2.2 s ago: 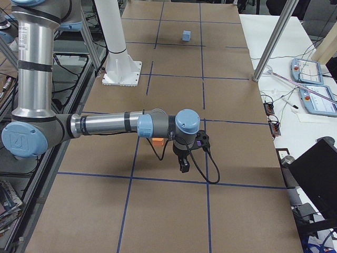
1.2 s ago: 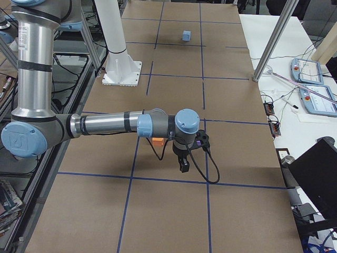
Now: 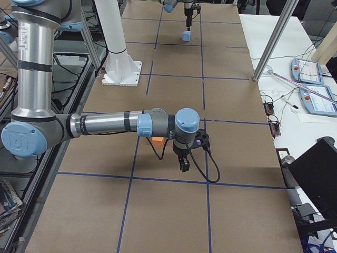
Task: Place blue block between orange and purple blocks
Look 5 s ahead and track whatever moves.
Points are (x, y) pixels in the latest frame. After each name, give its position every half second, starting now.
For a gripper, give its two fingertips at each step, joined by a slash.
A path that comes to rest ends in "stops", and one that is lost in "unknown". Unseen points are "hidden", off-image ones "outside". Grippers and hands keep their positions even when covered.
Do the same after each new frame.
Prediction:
blue block: (186, 36) (187, 36) (187, 36) (185, 46) (184, 60) (182, 70) (181, 74) stops
robot's left gripper: (189, 28)/(188, 32) (186, 34)/(184, 39) (186, 36)/(185, 41) (191, 41)/(191, 44) (185, 58)/(184, 61) (182, 72)/(182, 76) (183, 69)/(184, 76) (188, 52)/(188, 59) (193, 27)/(191, 33) (191, 2)/(189, 6) outside
robot's right gripper: (177, 151)/(182, 169) (177, 152)/(182, 169) (177, 152)/(182, 169) (177, 152)/(182, 169) (177, 152)/(182, 169) (177, 152)/(182, 169) (177, 152)/(182, 169) (181, 146)/(186, 163) (190, 129)/(196, 144) (195, 97)/(199, 110) (188, 73)/(190, 84)

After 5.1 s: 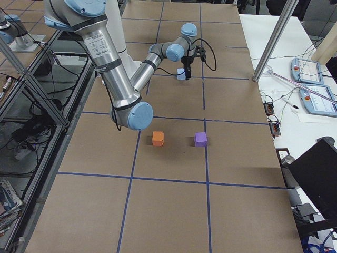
blue block: (181, 74) (181, 74) (181, 74) (182, 74) (182, 82) (183, 101) (184, 121) (181, 134) (180, 138) stops
robot's right gripper: (185, 70)/(187, 80) (183, 63)/(184, 71) (182, 67)/(184, 75) (181, 71)/(183, 78) (186, 74)/(186, 78) (194, 89)/(194, 94) (188, 118)/(189, 124) (182, 131)/(182, 138) (184, 129)/(184, 142) (189, 137)/(192, 151) (184, 150)/(188, 167)

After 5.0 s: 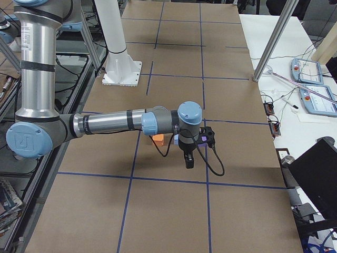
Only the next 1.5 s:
robot's right gripper: (185, 149)/(188, 167) (180, 152)/(183, 170) stops

